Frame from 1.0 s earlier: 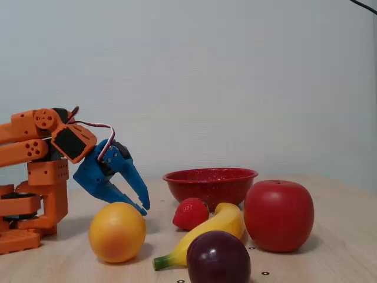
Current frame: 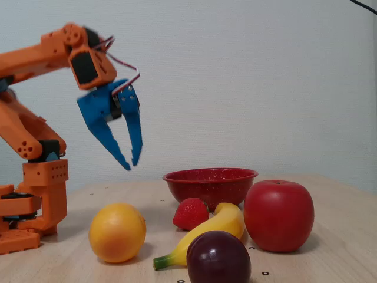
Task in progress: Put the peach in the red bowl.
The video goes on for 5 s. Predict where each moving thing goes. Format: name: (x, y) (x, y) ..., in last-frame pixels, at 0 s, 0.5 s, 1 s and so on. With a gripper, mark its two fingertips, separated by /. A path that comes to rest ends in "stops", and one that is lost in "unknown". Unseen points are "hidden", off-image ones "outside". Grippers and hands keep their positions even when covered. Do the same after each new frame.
yellow-orange peach: (117, 232) (117, 232) (117, 232) (117, 232) (118, 232) (125, 222) (143, 171) (183, 106) (199, 144) (208, 179) (208, 186)
blue robot gripper: (129, 169)/(135, 165) (95, 184)/(137, 180) (82, 224)/(144, 215) (84, 236)/(149, 225) (87, 246)/(154, 235) (95, 241)/(162, 228) (113, 190)/(180, 177) (167, 126)/(208, 104) (183, 159)/(217, 147) (191, 191)/(227, 180) (208, 150)/(227, 141)

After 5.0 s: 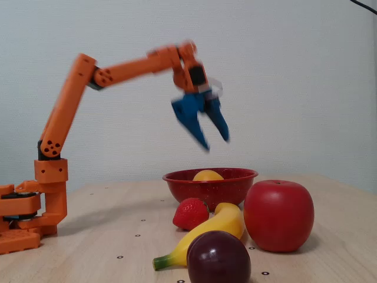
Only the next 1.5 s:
blue robot gripper: (208, 150)/(227, 141) (176, 104)/(180, 100) (131, 152)/(134, 146) (144, 216)/(147, 210)

